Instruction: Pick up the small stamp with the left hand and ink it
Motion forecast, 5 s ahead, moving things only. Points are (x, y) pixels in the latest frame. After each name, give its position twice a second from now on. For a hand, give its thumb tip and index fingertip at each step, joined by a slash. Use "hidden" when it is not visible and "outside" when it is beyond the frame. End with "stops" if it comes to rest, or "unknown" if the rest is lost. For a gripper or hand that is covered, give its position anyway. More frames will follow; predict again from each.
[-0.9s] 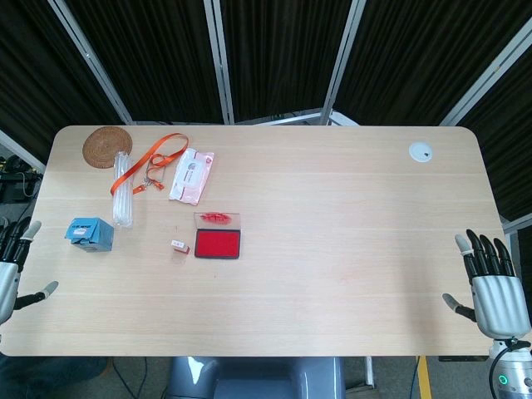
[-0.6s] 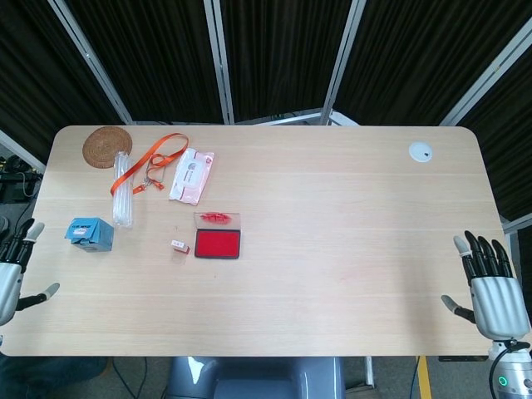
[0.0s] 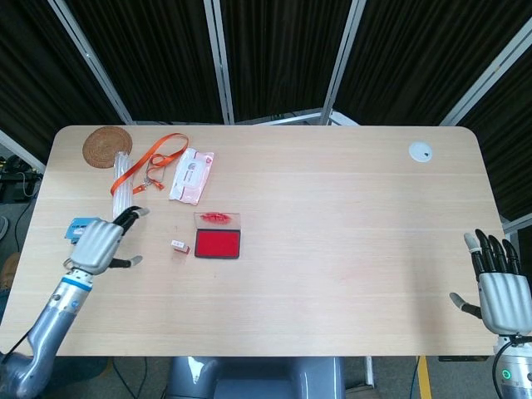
small white and red stamp: (180, 247) (180, 247) (180, 247) (180, 247) (180, 247) (183, 243) (200, 238) (209, 240) (213, 242) (210, 237) (190, 234)
left robot hand: (141, 258)/(148, 210) (173, 251)/(179, 229) (177, 252)/(181, 236) (178, 250)/(182, 238) (180, 249)/(182, 241) (182, 246)/(184, 237) (201, 242)/(202, 232) (210, 244)/(211, 234) (213, 246)/(214, 236) (210, 241)/(211, 231) (190, 238)/(192, 228)
right robot hand: (451, 294)/(466, 234) (465, 297)/(483, 237) (465, 296)/(482, 237) (466, 295)/(484, 236) (467, 294)/(485, 235) (467, 294)/(485, 235) (469, 292)/(489, 233) stops

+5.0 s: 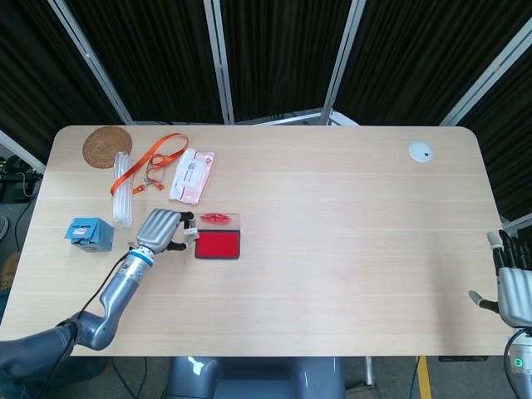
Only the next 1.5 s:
small white and red stamp: (191, 234) (179, 244) (181, 248) (181, 249)
left robot hand: (191, 238)/(193, 228) (180, 247)/(181, 237) (182, 251)/(182, 242) (179, 258)/(184, 235)

